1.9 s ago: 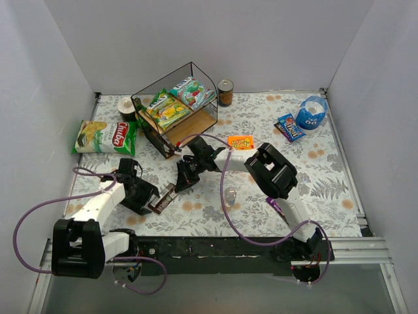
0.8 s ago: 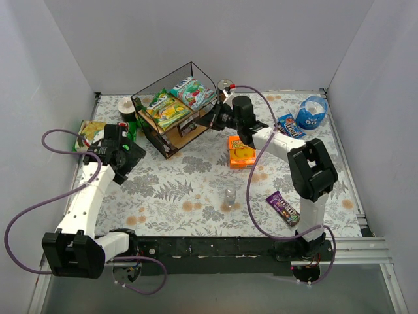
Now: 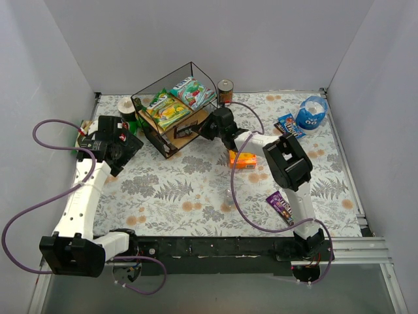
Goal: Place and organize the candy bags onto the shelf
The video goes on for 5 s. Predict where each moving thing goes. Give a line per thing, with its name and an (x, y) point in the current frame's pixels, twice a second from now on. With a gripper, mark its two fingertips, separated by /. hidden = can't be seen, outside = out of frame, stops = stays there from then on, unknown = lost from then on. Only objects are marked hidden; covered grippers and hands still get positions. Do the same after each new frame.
brown candy bag: (186, 130) (181, 133) (178, 135) stops
robot's left gripper: (122, 167)/(139, 148) (124, 162)/(141, 142) (124, 162)/(141, 142) (125, 161)/(142, 142) (125, 161)/(142, 142) (125, 160)/(142, 140) (126, 161)/(143, 142) (140, 163)/(157, 147) (144, 167)/(162, 152) (143, 167)/(160, 153) (140, 168)/(158, 153)
robot's right gripper: (193, 129)/(193, 129) (189, 139)/(189, 139) (186, 141)/(186, 141) (182, 143)/(182, 143) (179, 143)/(180, 146) (179, 143)/(185, 153) (193, 138)/(200, 147) (266, 138)/(274, 150) (287, 173)/(296, 185) (276, 181)/(283, 189) (271, 189)/(277, 194)

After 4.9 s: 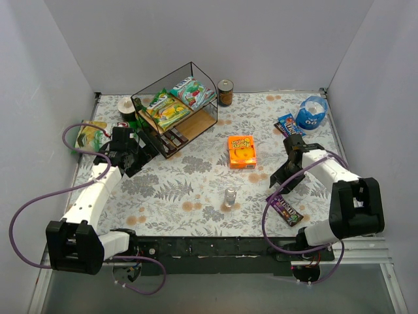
purple M&M's bag: (284, 208) (284, 208) (284, 208) (286, 207) (275, 189) (237, 146) (213, 134) (204, 126) (204, 129) (209, 138) (211, 144)
robot's left gripper: (140, 168)/(158, 153) (139, 169)/(157, 154) (138, 167)/(156, 152) (137, 167)/(155, 152) (137, 167)/(155, 151) (136, 164)/(154, 148) (136, 161)/(154, 145) stops
robot's right gripper: (271, 188)/(278, 194) (272, 194)/(277, 199) (270, 192)/(276, 198) (273, 195)/(273, 195) (263, 175)/(263, 175) (236, 134)/(236, 134) (212, 121)/(212, 121) (200, 112)/(200, 112) (204, 125)/(204, 125) (213, 142)/(213, 142) (222, 152)/(223, 153)

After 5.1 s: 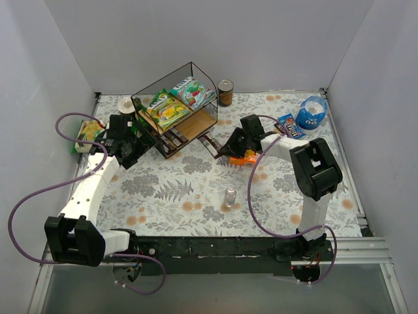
orange Scrub Daddy box: (244, 150) (249, 149) (254, 147) stops
robot's right gripper: (221, 151)/(225, 154) (219, 148)/(228, 154) (217, 150)/(230, 151) (218, 151)/(228, 147) (217, 153)/(224, 149) (221, 150)/(221, 150) (222, 142)/(222, 142) (212, 131)/(216, 128) (210, 148)/(222, 140) (210, 154)/(223, 146) (215, 152)/(222, 148)

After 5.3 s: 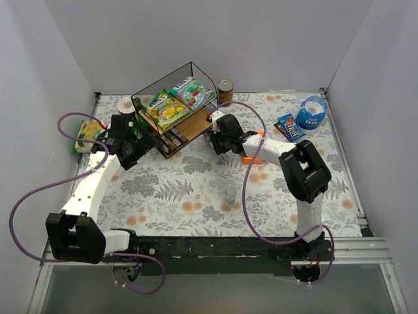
purple M&M's bag: (215, 138) (198, 126) (190, 128) (188, 131) (189, 132) (189, 132) (189, 132) (189, 132) (187, 131) stops
robot's right gripper: (214, 149)/(220, 145) (202, 136)/(206, 133) (195, 136)/(199, 134) (187, 135)/(196, 129) (196, 140)/(207, 137) (197, 137)/(206, 142) (198, 141)/(203, 146) (199, 140)/(200, 141) (199, 139)/(199, 139) (197, 134)/(197, 134) (195, 132)/(196, 133)

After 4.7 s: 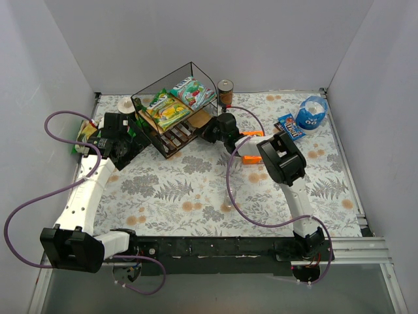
blue M&M's bag: (291, 127) (291, 127) (291, 127) hidden (291, 127) (290, 127) (289, 126) (287, 124) (281, 112) (252, 117) (221, 124)
robot's left gripper: (129, 161)/(148, 144) (129, 161)/(148, 144) (130, 161)/(149, 144) (142, 152)/(160, 138) (160, 151)/(178, 138) (165, 144)/(182, 133) (165, 144)/(182, 133) (163, 143)/(181, 132) (160, 142)/(178, 131) (154, 147)/(173, 134) (150, 149)/(169, 136)
robot's right gripper: (195, 132)/(195, 132) (195, 134)/(199, 137) (206, 124)/(213, 129) (276, 132)/(283, 140) (302, 130)/(307, 138) (298, 130)/(303, 136) (297, 133)/(299, 136) (297, 132)/(297, 132) (292, 118)/(292, 118) (256, 124)/(256, 124) (233, 128)/(233, 128)

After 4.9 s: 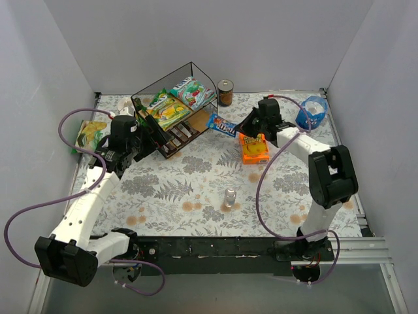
blue M&M's bag: (223, 125) (208, 120) (200, 120) (199, 119) (197, 121) stops
robot's left gripper: (151, 149)/(170, 136) (148, 152)/(167, 139) (146, 154)/(166, 141) (144, 157)/(164, 144) (142, 158)/(162, 145) (141, 158)/(162, 145) (141, 157)/(162, 145) (141, 157)/(162, 145) (151, 162)/(170, 151) (158, 167)/(175, 155) (157, 166)/(174, 154)
robot's right gripper: (235, 128)/(235, 128) (220, 123)/(220, 123) (209, 122)/(209, 122) (207, 119)/(207, 119) (206, 124)/(206, 124) (206, 127)/(206, 127) (202, 126)/(208, 131) (206, 117)/(218, 127) (263, 124)/(273, 136) (290, 133)/(299, 145) (295, 138)/(301, 146)

